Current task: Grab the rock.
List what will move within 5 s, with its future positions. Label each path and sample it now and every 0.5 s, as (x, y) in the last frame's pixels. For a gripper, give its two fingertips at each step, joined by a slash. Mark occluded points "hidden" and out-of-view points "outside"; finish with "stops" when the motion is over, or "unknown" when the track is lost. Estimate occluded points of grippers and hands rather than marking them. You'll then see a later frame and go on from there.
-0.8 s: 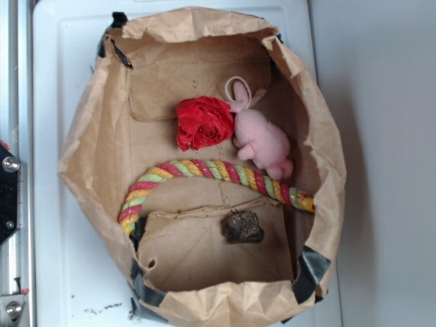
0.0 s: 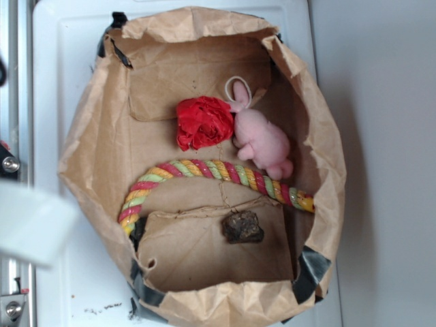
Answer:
black robot gripper: outside (123, 187)/(119, 290) (178, 174)/(174, 267) (209, 151)/(206, 237) (216, 139)/(215, 224) (220, 136)/(219, 219) (219, 140)/(217, 219) (226, 156)/(222, 228) (240, 177)/(234, 244) (244, 189)/(237, 252) (243, 195)/(235, 254)

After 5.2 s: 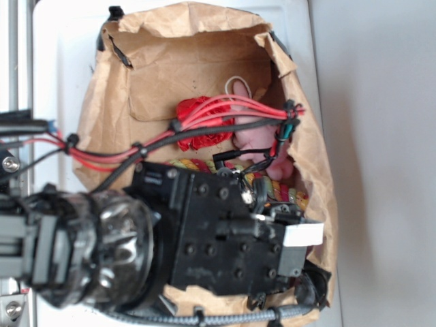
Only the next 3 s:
black robot gripper: (243, 198)/(234, 255) (243, 198)/(234, 253) (245, 200)/(237, 251) (243, 212)/(237, 244) (233, 214)/(229, 244) (244, 169)/(244, 202) (255, 124)/(259, 161)

